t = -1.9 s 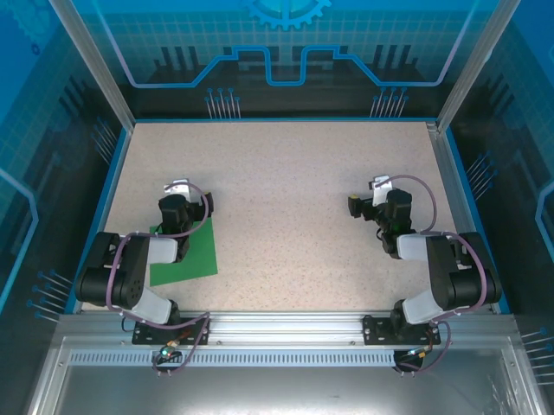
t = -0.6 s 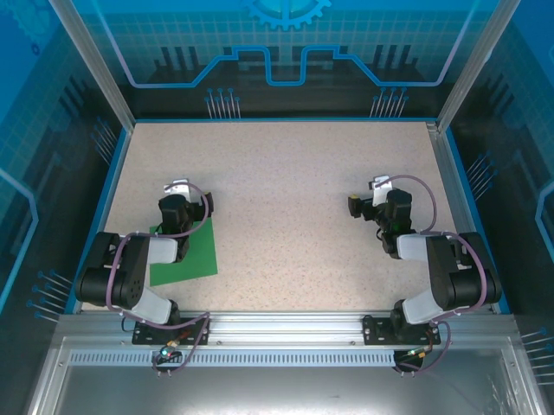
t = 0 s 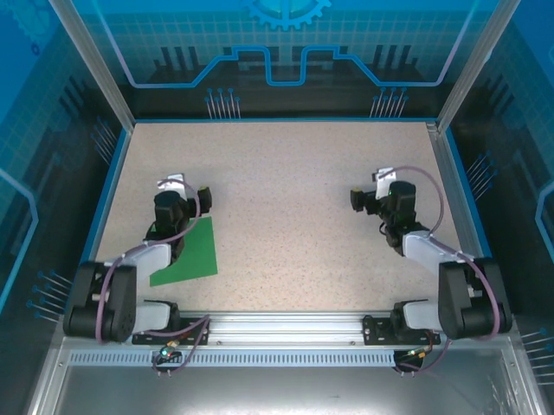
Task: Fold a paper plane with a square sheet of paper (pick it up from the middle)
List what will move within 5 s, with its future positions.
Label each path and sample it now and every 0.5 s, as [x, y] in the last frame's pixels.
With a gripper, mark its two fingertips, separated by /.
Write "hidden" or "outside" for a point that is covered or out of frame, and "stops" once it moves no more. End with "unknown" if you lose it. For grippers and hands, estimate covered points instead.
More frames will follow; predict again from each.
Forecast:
green paper sheet: [183, 251] [183, 251] [183, 251] [207, 244] [240, 234] [240, 234] [240, 234] [252, 234] [272, 233] [293, 232] [305, 232]
robot's left gripper: [172, 192]/[202, 189] [193, 205]/[216, 190] [195, 246]/[219, 228] [223, 245]/[247, 228] [272, 225]/[296, 210] [191, 224]/[215, 206] [175, 242]/[199, 223] [183, 236]/[206, 217] [210, 232]/[232, 216] [219, 229]/[242, 215] [217, 227]/[240, 215]
robot's right gripper: [357, 190]/[386, 185] [353, 198]/[378, 205] [331, 209]/[356, 215] [320, 208]/[347, 213] [325, 208]/[352, 215] [258, 210]/[286, 210] [235, 219]/[260, 219] [242, 222]/[266, 224] [303, 220]/[327, 226] [296, 213]/[321, 214] [285, 224]/[310, 220]

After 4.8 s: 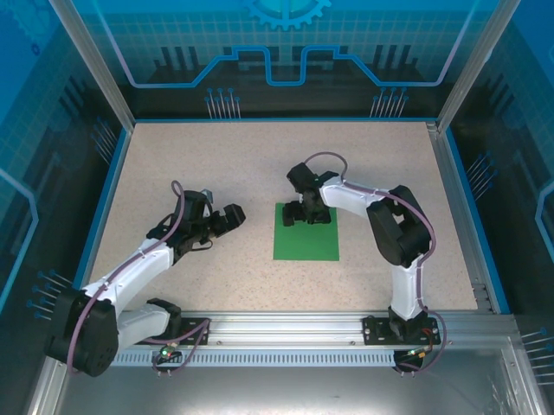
robot's left gripper: [218, 228]/[241, 215] [217, 227]/[240, 215] [230, 224]/[253, 213] stops

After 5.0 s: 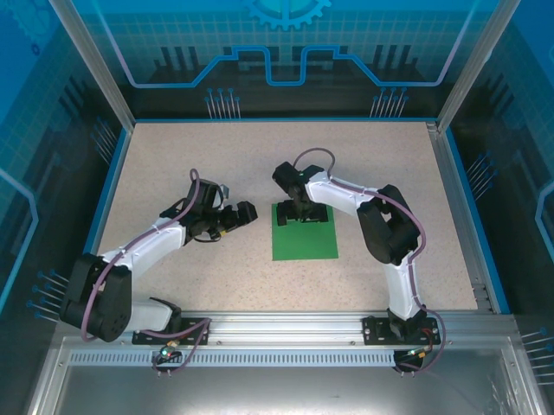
green paper sheet: [304, 231] [304, 231] [301, 230] [299, 229] [289, 228] [280, 226] [286, 226] stops
robot's left gripper: [231, 227]/[254, 216] [232, 229]/[255, 218] [232, 229]/[255, 218] [229, 228]/[253, 217] [232, 219]/[250, 202] [244, 225]/[260, 209] [257, 227]/[274, 214] [270, 227]/[280, 219] [275, 230]/[282, 225] [280, 227]/[280, 227] [280, 227]/[280, 227]
robot's right gripper: [287, 223]/[316, 221] [288, 228]/[316, 226] [290, 227]/[312, 226] [294, 226]/[303, 226] [268, 202]/[276, 206] [280, 219]/[294, 225] [290, 218]/[309, 226] [292, 222]/[312, 231] [293, 221]/[311, 231] [294, 217]/[315, 229] [300, 217]/[315, 224]

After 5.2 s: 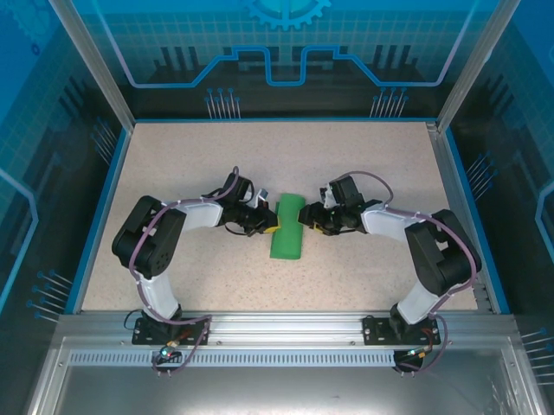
robot's left gripper: [280, 227]/[280, 227] [279, 227]/[281, 226] [259, 214]/[269, 209] [251, 219]/[263, 214] [251, 219]/[262, 213] [251, 221]/[262, 215] [252, 221]/[263, 215] [257, 221]/[266, 216] [259, 221]/[268, 217] [263, 221]/[267, 218] [275, 228]/[275, 228]
robot's right gripper: [299, 220]/[310, 226] [297, 228]/[305, 232] [293, 226]/[305, 231] [295, 229]/[309, 233] stops

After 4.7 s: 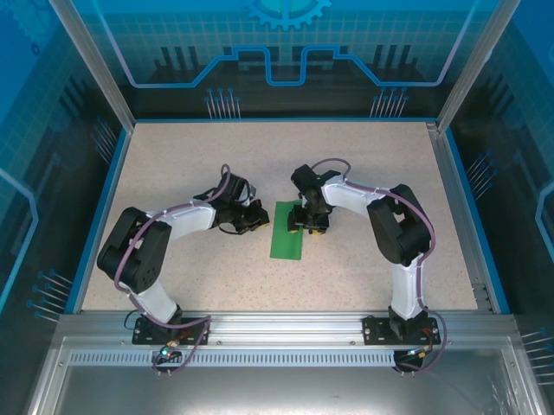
robot's left gripper: [268, 223]/[268, 223] [278, 228]/[278, 228] stops
robot's right gripper: [294, 232]/[311, 233] [294, 232]/[311, 233] [294, 232]/[311, 234] [292, 227]/[310, 230] [292, 222]/[292, 222] [298, 234]/[298, 234] [299, 235]/[299, 235] [298, 243]/[298, 243] [298, 241]/[298, 241] [297, 248]/[297, 248] [296, 249]/[296, 249]

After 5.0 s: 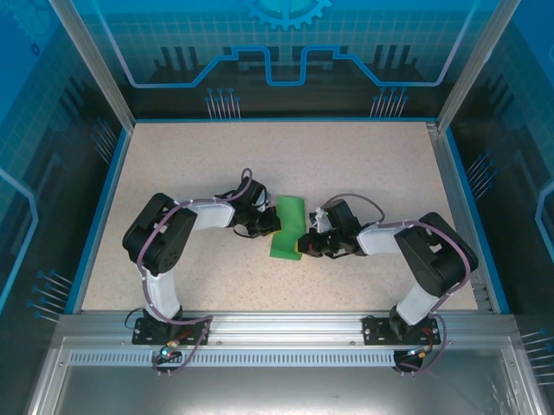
robot's right gripper: [296, 249]/[296, 249] [297, 253]/[297, 253] [298, 258]/[298, 258] [302, 232]/[302, 232] [300, 226]/[300, 226] [302, 230]/[302, 230] [302, 216]/[302, 216] [303, 220]/[303, 220] [304, 209]/[304, 209] stops

